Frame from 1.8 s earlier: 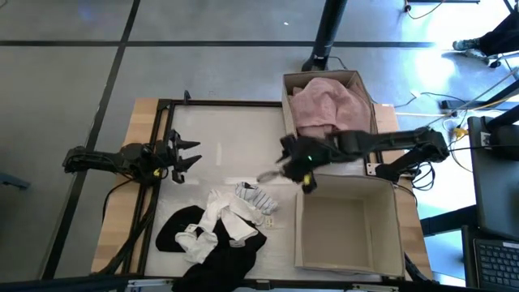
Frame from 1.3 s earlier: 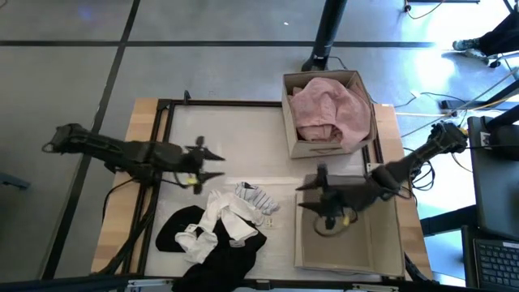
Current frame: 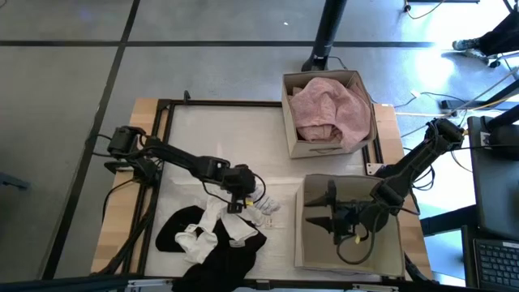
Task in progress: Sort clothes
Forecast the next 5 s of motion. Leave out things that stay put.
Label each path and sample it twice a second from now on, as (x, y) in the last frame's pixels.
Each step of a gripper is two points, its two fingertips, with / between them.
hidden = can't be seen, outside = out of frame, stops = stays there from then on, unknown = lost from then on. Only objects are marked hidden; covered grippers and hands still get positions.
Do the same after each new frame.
striped sock: (255, 195) (273, 190) (298, 190) (309, 193) (307, 195) stops
robot's left gripper: (251, 195)/(251, 196) (272, 186)/(272, 187) (297, 182)/(297, 182) (312, 177)/(312, 177) (310, 184)/(309, 191) (281, 173)/(280, 183) (287, 190)/(286, 198) (298, 189)/(297, 197) (301, 184)/(300, 193) (282, 180)/(281, 189) (304, 184)/(303, 193)

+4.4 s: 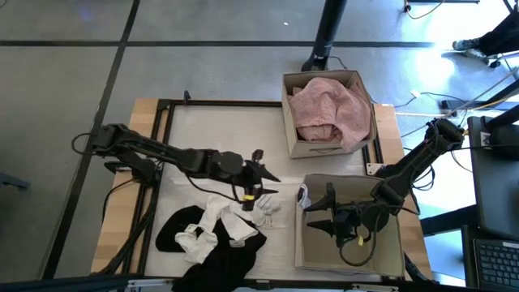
striped sock: (303, 196) (304, 196) (305, 196) (307, 195) (314, 212) (315, 217) stops
striped sock: (262, 201) (262, 201) (262, 201) (262, 201) (262, 201) (262, 201) (263, 201) (265, 201) (263, 198) (259, 192) (256, 192)
robot's left gripper: (279, 180)/(278, 189) (301, 183)/(301, 193) (294, 182)/(293, 192) (306, 190)/(305, 199) (296, 190)/(294, 200) (260, 191)/(259, 199) (252, 182)/(253, 189) (254, 191)/(254, 191) (254, 188)/(254, 188) (248, 186)/(248, 186) (247, 187)/(247, 188)
robot's right gripper: (307, 225)/(304, 212) (306, 223)/(304, 210) (306, 223)/(304, 210) (306, 223)/(304, 210) (306, 223)/(304, 210) (306, 223)/(304, 210) (306, 221)/(304, 208) (305, 220)/(304, 207) (295, 201)/(296, 186) (263, 190)/(262, 177) (257, 198)/(255, 188)

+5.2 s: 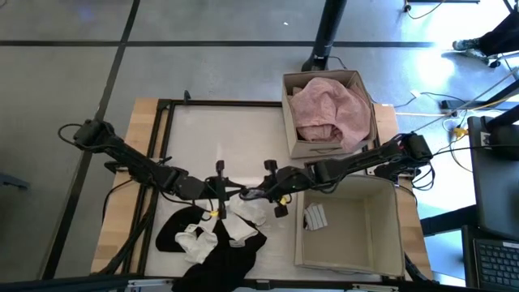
striped sock: (255, 193) (255, 195) (285, 194) (319, 192) (326, 208) (322, 213) hidden hidden (324, 214) stops
white sock: (196, 245) (196, 245) (196, 245) (196, 245) (196, 245) (196, 245) (196, 245) (198, 247) (199, 247) (201, 239) (203, 231)
robot's left gripper: (247, 187)/(247, 188) (247, 188)/(247, 189) (245, 189)/(244, 198) (239, 190)/(239, 200) (238, 190)/(237, 199) (222, 196)/(221, 205) (198, 220)/(197, 229) (204, 233)/(202, 242) (206, 243)/(206, 245) (208, 228)/(208, 229) (208, 217)/(208, 217)
robot's right gripper: (255, 196)/(254, 191) (258, 193)/(258, 192) (277, 198)/(277, 198) (327, 196)/(327, 195) (335, 207)/(335, 203) (325, 219)/(325, 201) (262, 225)/(258, 207) (231, 236)/(225, 220) (226, 239)/(221, 223) (224, 241)/(218, 225) (216, 224)/(214, 207)

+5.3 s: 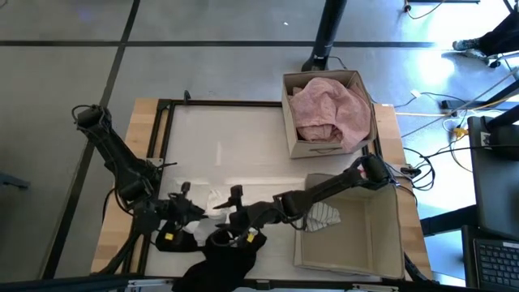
white sock: (204, 226) (207, 227) (230, 217) (292, 204) (319, 189) (320, 198) (324, 207) (327, 212) stops
robot's right gripper: (215, 224)/(214, 208) (215, 216)/(215, 215) (234, 210)/(234, 210) (292, 190)/(292, 189) (337, 175)/(338, 174) (341, 198)/(341, 197) (345, 213)/(345, 210) (348, 231)/(349, 215) (311, 210)/(311, 189) (257, 210)/(255, 189) (228, 210)/(225, 191)

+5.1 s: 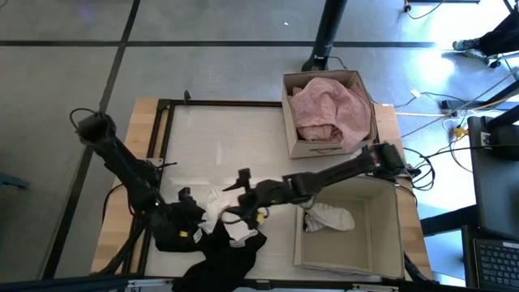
white sock: (230, 210) (230, 210) (230, 210) (230, 210) (230, 210) (230, 210) (230, 205) (231, 197) (233, 189) (269, 184) (305, 186)
robot's right gripper: (226, 209)/(223, 190) (226, 217)/(222, 200) (226, 213)/(224, 203) (225, 205)/(224, 204) (226, 195)/(226, 195) (227, 208)/(225, 195) (225, 207)/(224, 200) (222, 201)/(222, 200) (226, 186)/(226, 186) (255, 175)/(255, 174) (308, 178)/(308, 176)

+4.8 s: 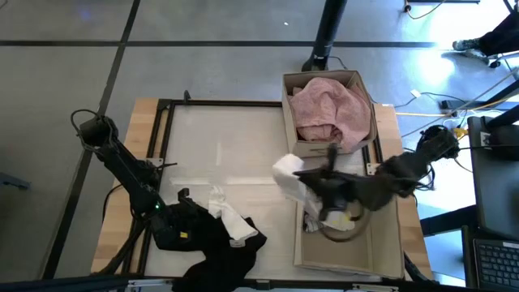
white sock: (295, 180) (325, 197) (332, 206) (330, 213) (328, 219) stops
white sock: (231, 218) (231, 218) (231, 218) (231, 218) (231, 218) (231, 218) (231, 218) (230, 217) (227, 215) (227, 212) (233, 206)
robot's right gripper: (292, 175)/(293, 174) (324, 186)/(324, 184) (334, 200)/(334, 199) (342, 211)/(343, 206) (327, 211)/(330, 195) (267, 207)/(266, 188) (234, 222)/(233, 204) (225, 229)/(224, 212) (228, 223)/(228, 212) (228, 213)/(228, 212) (242, 202)/(242, 201)

